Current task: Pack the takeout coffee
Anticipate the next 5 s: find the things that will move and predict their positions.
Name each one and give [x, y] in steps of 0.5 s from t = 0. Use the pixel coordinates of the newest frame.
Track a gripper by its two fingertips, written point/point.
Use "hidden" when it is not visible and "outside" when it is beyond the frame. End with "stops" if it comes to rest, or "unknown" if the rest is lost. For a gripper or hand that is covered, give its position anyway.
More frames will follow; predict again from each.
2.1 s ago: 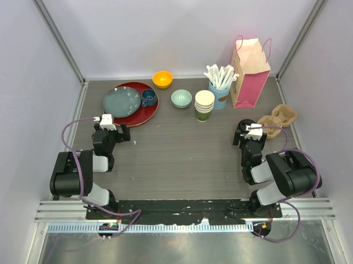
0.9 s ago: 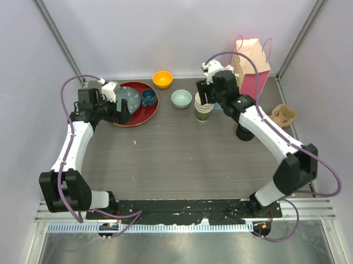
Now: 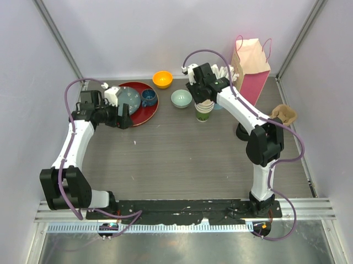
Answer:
green paper cup: [205, 102] [205, 102] [205, 102] [205, 102] [206, 95] [183, 97] [159, 128] [157, 131] stops
robot's right gripper: [196, 100]/[200, 97] [196, 102]/[198, 101] [196, 102]/[198, 100] [197, 101]/[198, 101] [199, 95]/[199, 95] [175, 95]/[175, 95] [155, 134]/[155, 134] [155, 138]/[155, 137] [152, 132]/[156, 118] [193, 93]/[202, 87] [196, 101]/[199, 99]

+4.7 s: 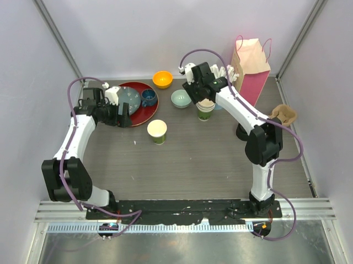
green paper cup: [206, 103] [206, 103] [206, 102] [204, 104] [202, 109] [200, 113] stops
stack of green paper cups: [205, 107] [206, 107] [205, 106] [203, 109] [201, 114] [198, 118] stops
robot's left gripper: [117, 121]/[132, 123] [118, 121]/[132, 124] [118, 121]/[132, 123] [118, 121]/[132, 123] [148, 99]/[159, 102] [176, 108]/[183, 107] [184, 109]/[190, 108] [185, 111]/[191, 110] [186, 111]/[192, 110] [186, 107]/[192, 106] [189, 109]/[194, 108]
robot's right gripper: [193, 99]/[200, 95] [197, 101]/[199, 100] [199, 100]/[199, 100] [199, 96]/[199, 96] [196, 109]/[196, 109] [195, 111]/[195, 111] stops

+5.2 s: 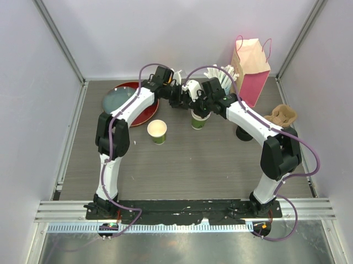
green paper cup: [200, 112] [200, 112] [201, 111] [204, 103] [199, 98] [186, 108] [185, 127] [185, 131] stops
robot's left gripper: [188, 108]/[194, 107] [186, 108]/[191, 107] [187, 110]/[193, 110] [188, 109]/[193, 109] [187, 103]/[194, 103] [146, 85]/[155, 85] [127, 102]/[137, 101] [126, 101]/[137, 102] [125, 103]/[136, 104] stops
robot's right gripper: [195, 113]/[195, 113] [195, 112]/[195, 112] [195, 112]/[195, 112] [197, 106]/[197, 106] [203, 90]/[203, 90] [181, 116]/[181, 116] [181, 133]/[181, 133] [177, 138]/[182, 129] [220, 106]/[232, 103] [238, 118]/[245, 119] [240, 122]/[245, 123]

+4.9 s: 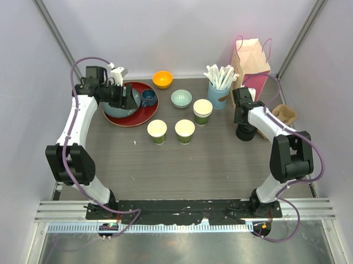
black cup lid: [247, 127] [246, 126] [246, 123] [217, 107] [156, 113] [158, 125] [157, 128] stops
robot's left gripper: [127, 104]/[137, 106] [128, 104]/[138, 107] [128, 104]/[138, 107] [126, 107]/[136, 110] [116, 116]/[128, 117] [116, 117]/[127, 119] [116, 118]/[127, 119] [116, 118]/[127, 119] [132, 128]/[137, 127] [145, 131]/[148, 129] [148, 130]/[149, 129]
robot's right gripper: [240, 122]/[245, 123] [241, 123]/[241, 123] [242, 120]/[242, 120] [212, 103]/[212, 103] [150, 117]/[150, 117] [154, 128]/[154, 128] [153, 131]/[153, 131] stops

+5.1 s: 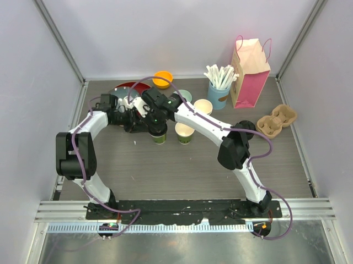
robot's right gripper: [153, 132]/[153, 132] [153, 133]/[153, 133] [154, 132]/[154, 132] [155, 133]/[156, 132] [153, 135]/[157, 128] [160, 124]/[163, 120] [163, 122]/[169, 118] [162, 125]/[167, 121] [164, 125]/[169, 123] [163, 126]/[167, 124] [160, 129]/[165, 127]

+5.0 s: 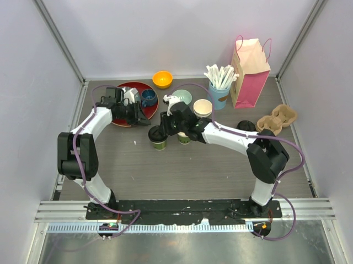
robot's left gripper: [147, 124]/[150, 123] [146, 124]/[149, 122] [143, 129]/[147, 128] [147, 143]/[151, 142] [148, 144]/[152, 143] [148, 136]/[151, 136] [145, 128]/[149, 128] [140, 129]/[145, 128] [146, 135]/[150, 134] [148, 135]/[151, 134] [151, 133]/[152, 132]
robot's right gripper: [160, 129]/[165, 128] [156, 127]/[165, 121] [154, 125]/[159, 115] [156, 128]/[159, 120] [159, 131]/[162, 126] [162, 131]/[165, 128] [162, 132]/[166, 130] [162, 128]/[166, 127] [161, 127]/[165, 126] [161, 127]/[165, 126] [163, 125]/[166, 124]

